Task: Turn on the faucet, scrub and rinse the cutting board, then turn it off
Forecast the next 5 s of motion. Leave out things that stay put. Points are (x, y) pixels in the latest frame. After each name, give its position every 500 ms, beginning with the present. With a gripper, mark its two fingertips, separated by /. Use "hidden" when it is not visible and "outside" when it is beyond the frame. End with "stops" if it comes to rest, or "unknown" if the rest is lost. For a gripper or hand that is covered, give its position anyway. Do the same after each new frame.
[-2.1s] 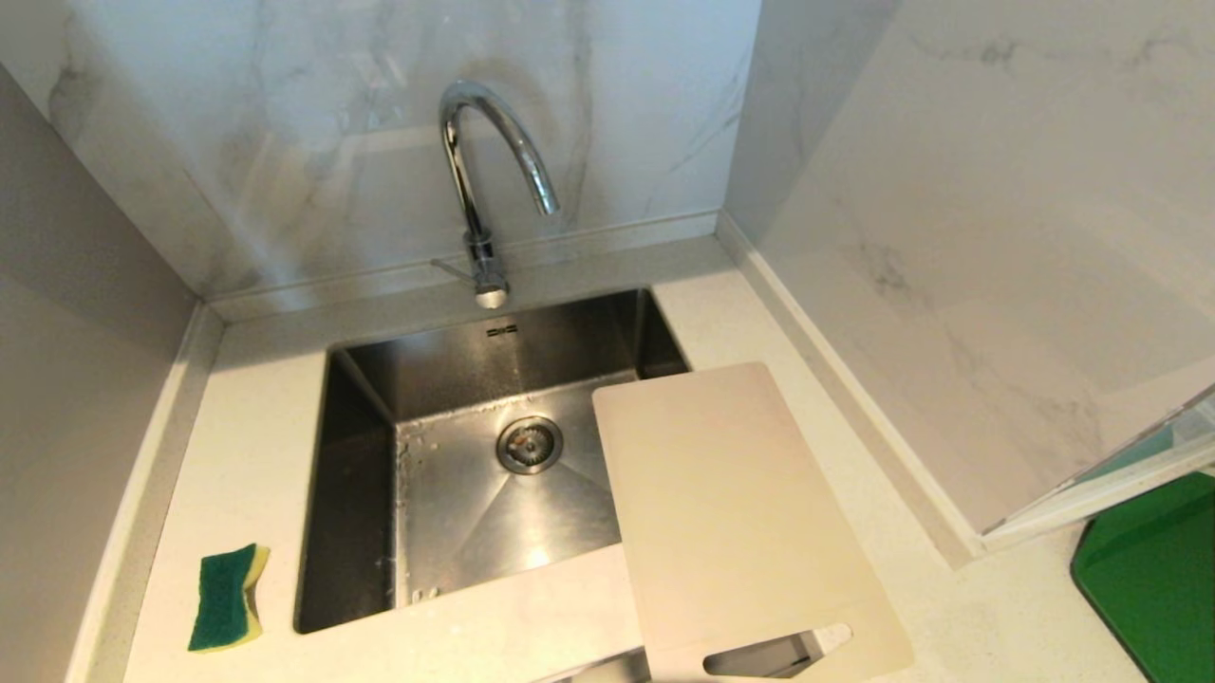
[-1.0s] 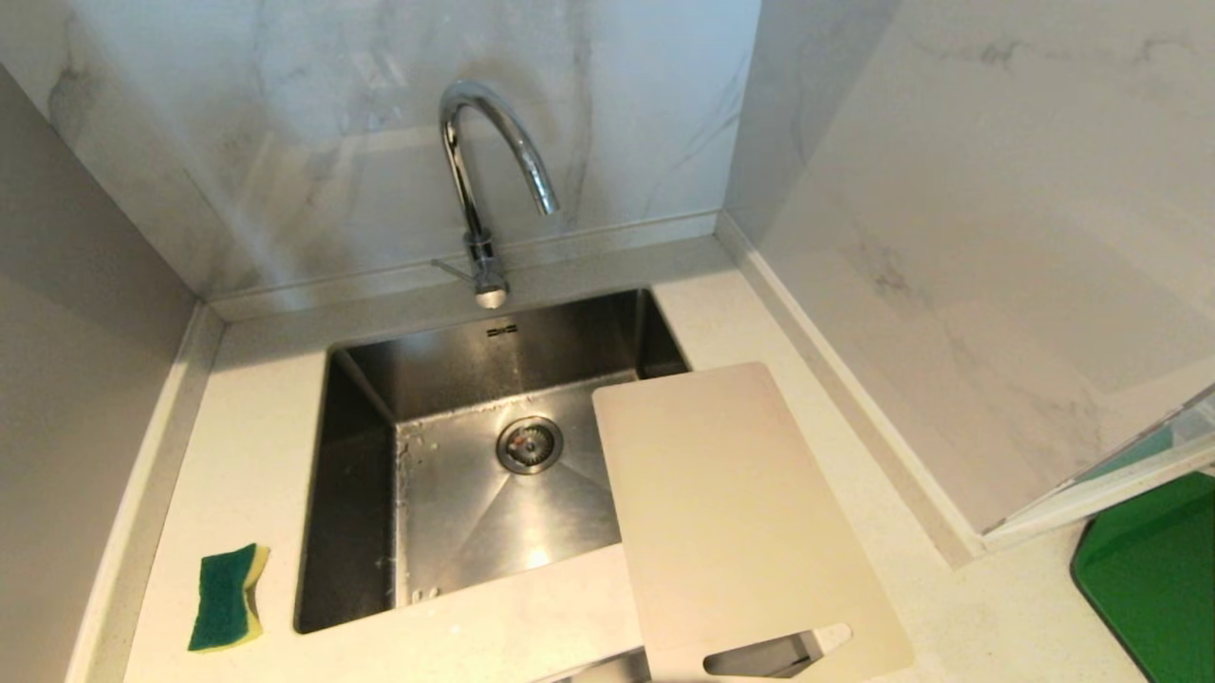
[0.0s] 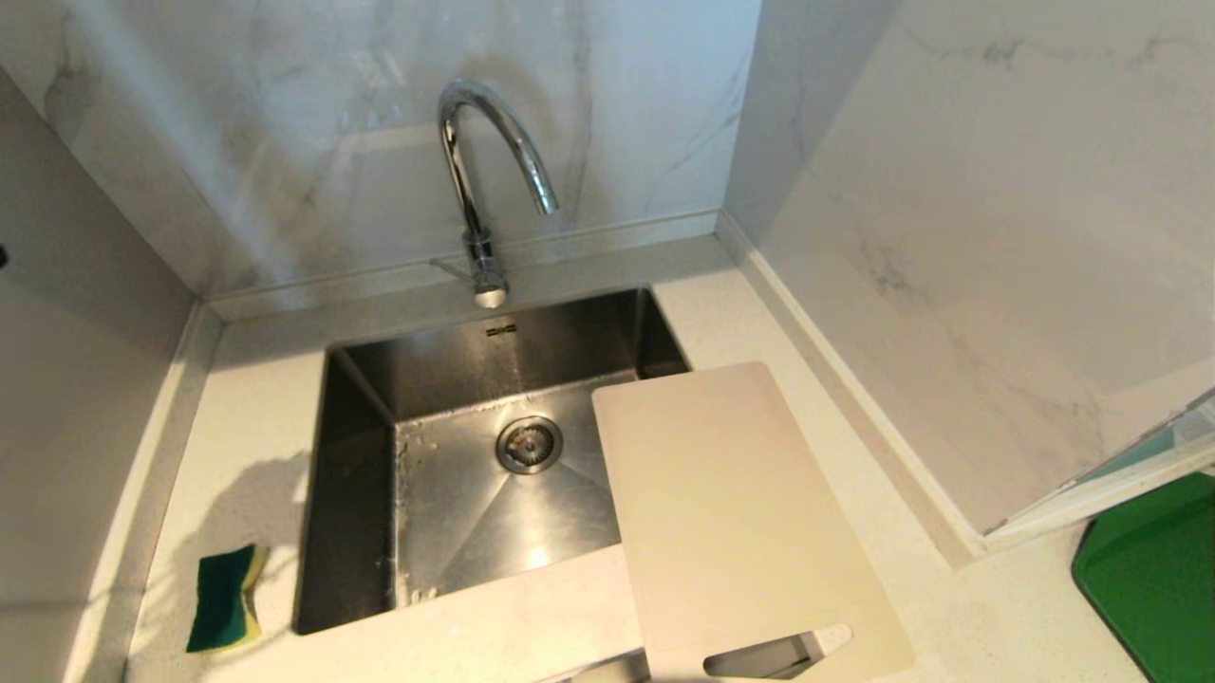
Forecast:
robot's left gripper: outside (204, 231)/(206, 232) (330, 234)/(332, 235) (384, 233)/(386, 233) (416, 248)/(417, 248) (433, 245)/(434, 246) (414, 239)/(462, 243) (400, 243)/(470, 240) (392, 256)/(467, 240) (384, 272)/(460, 254) (368, 282)/(444, 263)

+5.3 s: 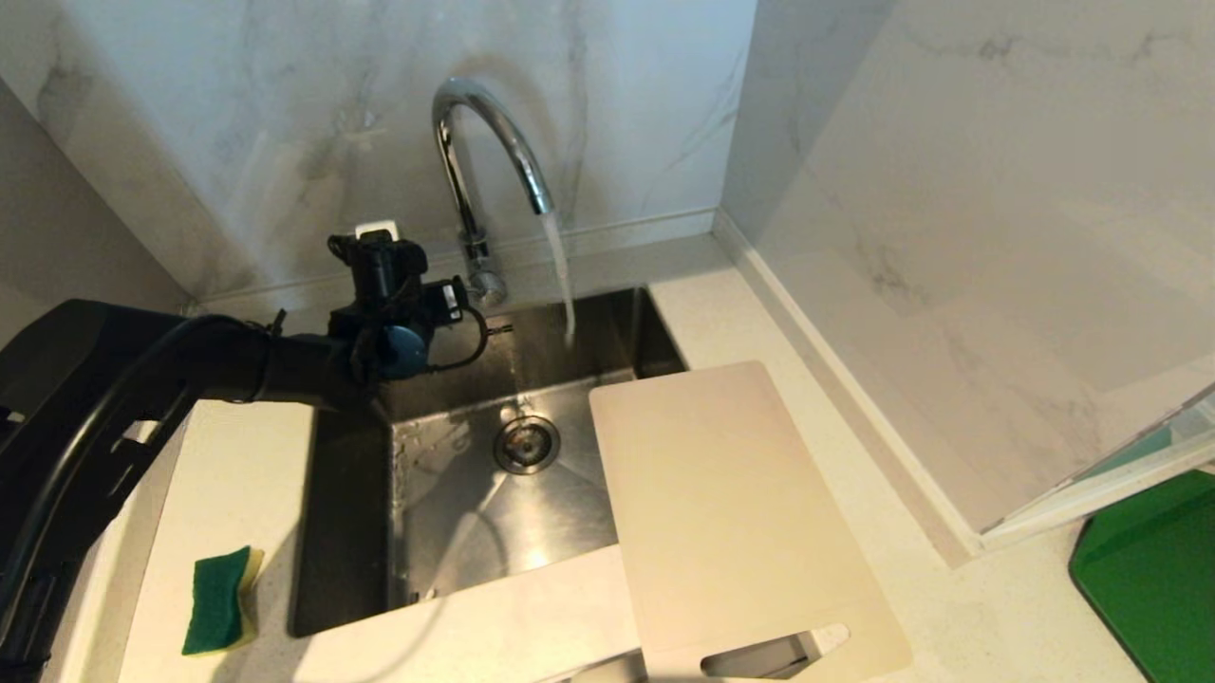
robot's left gripper: (368, 306)/(445, 290) (365, 310)/(443, 293) (366, 259)/(450, 240) (354, 203)/(401, 193) (288, 309)/(290, 309) (224, 488)/(226, 488) (207, 570)/(209, 570) (200, 569)/(202, 569) (176, 589)/(215, 580) (174, 609)/(261, 583) (161, 604)/(265, 572)

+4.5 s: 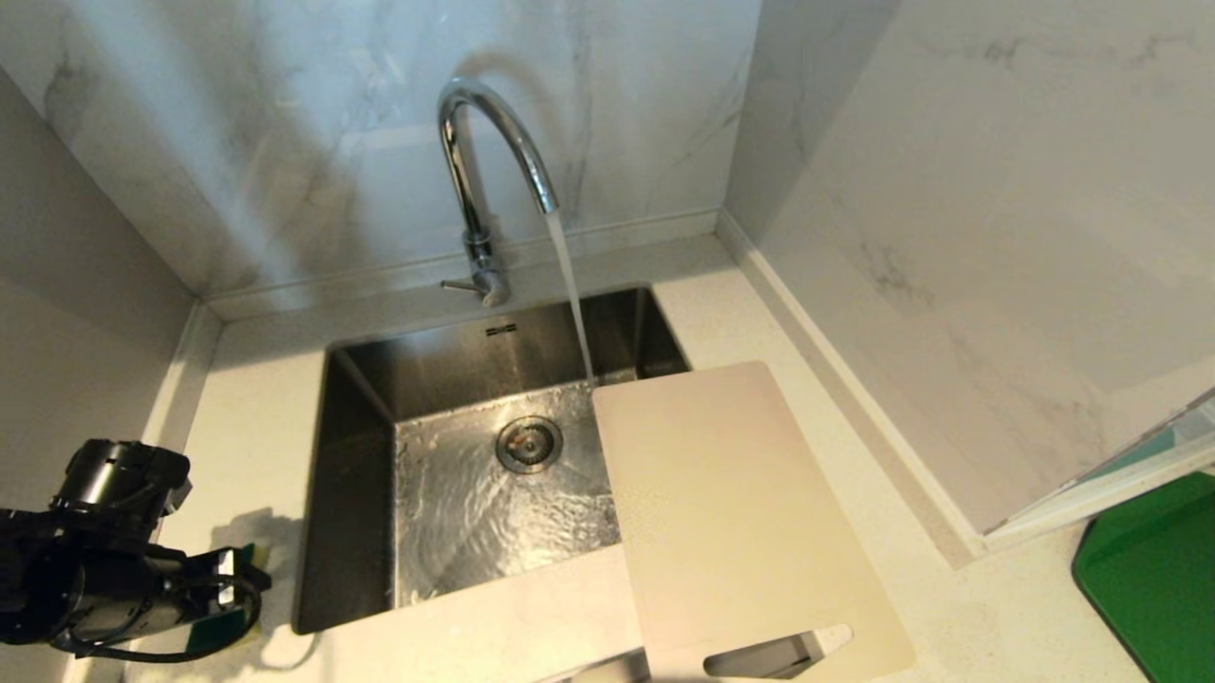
green and yellow sponge: (226, 598) (226, 598) (226, 598) (225, 597) (224, 596) (220, 582) (194, 552) (119, 529) (87, 518) (56, 570) (23, 627)
robot's left gripper: (174, 610)/(263, 584) (161, 604)/(266, 571) (169, 606)/(277, 570) (194, 599)/(243, 582) (225, 590)/(227, 590) (216, 574)/(218, 573) (193, 541)/(196, 541) (111, 520)/(114, 519) (81, 508)/(84, 508) (43, 560)/(46, 559) (3, 637)/(6, 636)

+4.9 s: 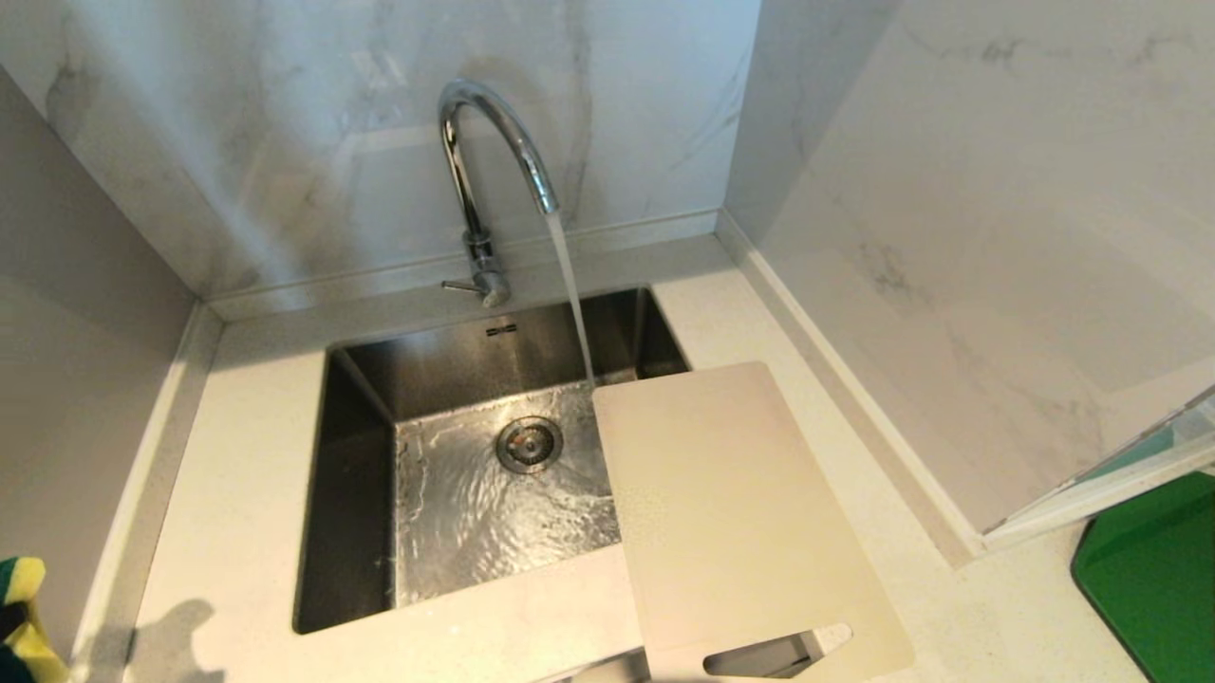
green and yellow sponge: (21, 622) (34, 661) (34, 674) (29, 676) (23, 677) hidden hidden hidden hidden hidden hidden
robot's left gripper: (5, 622)/(8, 621) outside outside outside outside outside outside outside stops

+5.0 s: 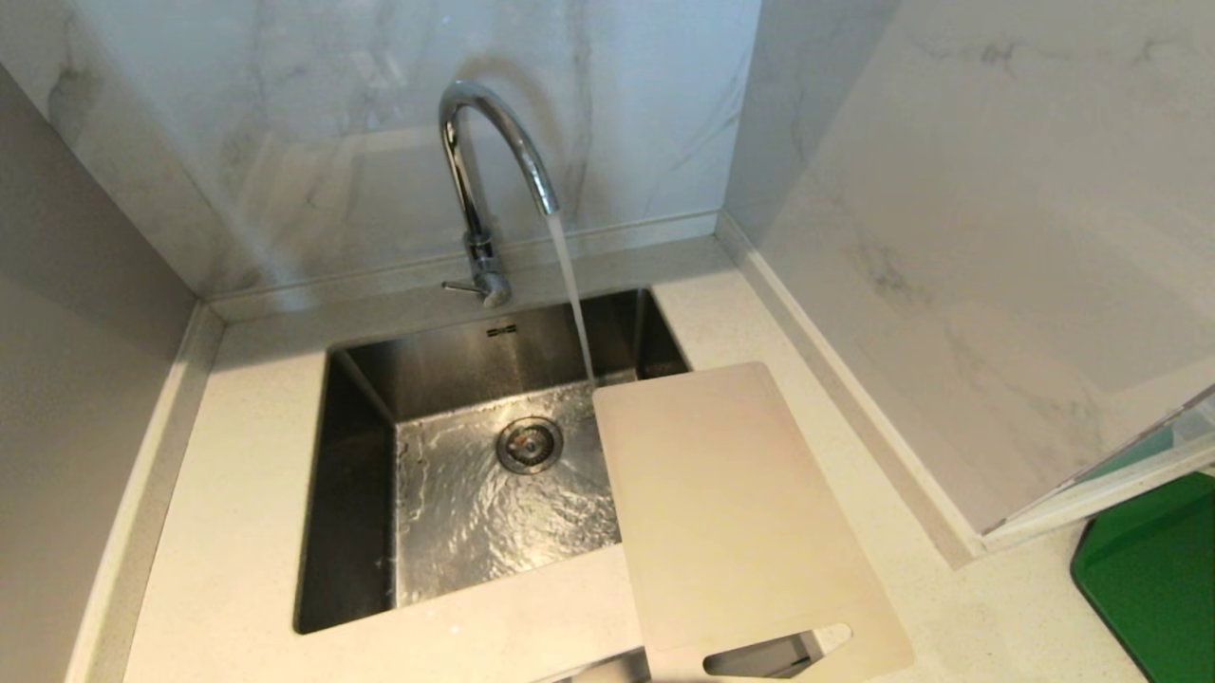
robot's right gripper: outside outside outside outside outside outside outside outside outside (1181, 599)/(1182, 598) (1075, 681)/(1077, 681)

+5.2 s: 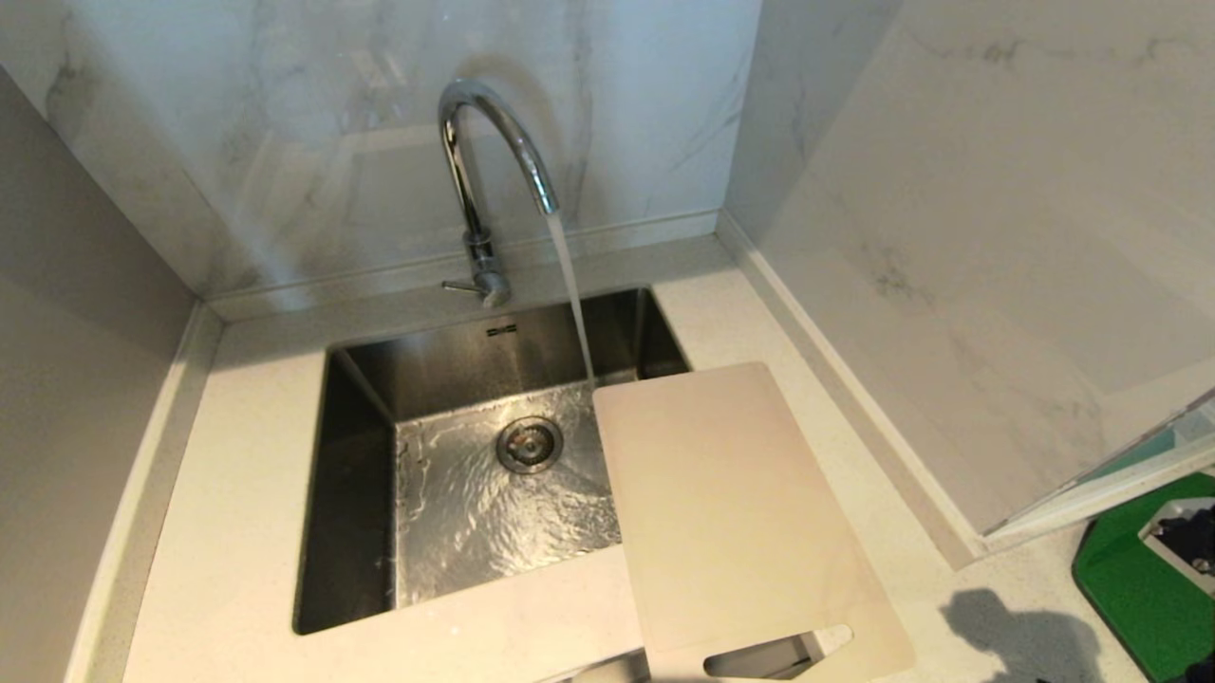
robot's right gripper: outside outside outside outside outside (879, 681)/(881, 681) (863, 675)/(865, 676) (858, 676)/(860, 678) (842, 681)/outside (810, 665)/outside (791, 664)/outside

